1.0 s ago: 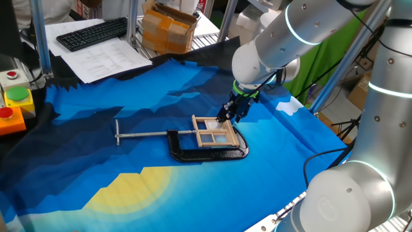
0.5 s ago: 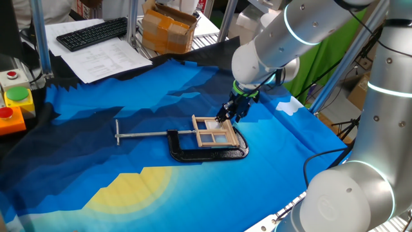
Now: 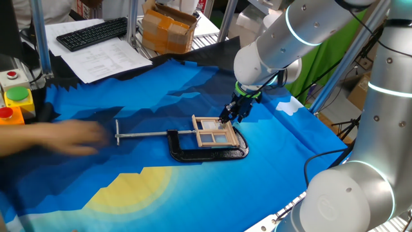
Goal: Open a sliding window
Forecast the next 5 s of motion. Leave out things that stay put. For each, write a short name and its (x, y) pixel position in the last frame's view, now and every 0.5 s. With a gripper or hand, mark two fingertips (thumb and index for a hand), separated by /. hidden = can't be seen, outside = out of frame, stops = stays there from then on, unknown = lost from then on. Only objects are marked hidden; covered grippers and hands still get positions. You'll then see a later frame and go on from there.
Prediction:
human hand: (97, 151)/(109, 140) (104, 161)/(118, 148) (103, 163)/(115, 151) (99, 163)/(110, 153) (95, 163)/(105, 153) stops
gripper: (223, 126)/(238, 121) (224, 121)/(239, 116) (216, 117)/(232, 113) (207, 117)/(225, 114) (202, 119)/(216, 118) (203, 123)/(204, 122) (201, 125)/(201, 125) (201, 127)/(201, 127) (202, 127)/(202, 127) (204, 127)/(208, 126) (203, 127)/(208, 126)

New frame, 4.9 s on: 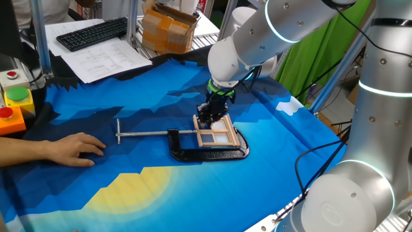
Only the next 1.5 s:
gripper: (203, 127)/(208, 126) (201, 127)/(209, 126) (200, 126)/(206, 125) (204, 118)/(204, 118)

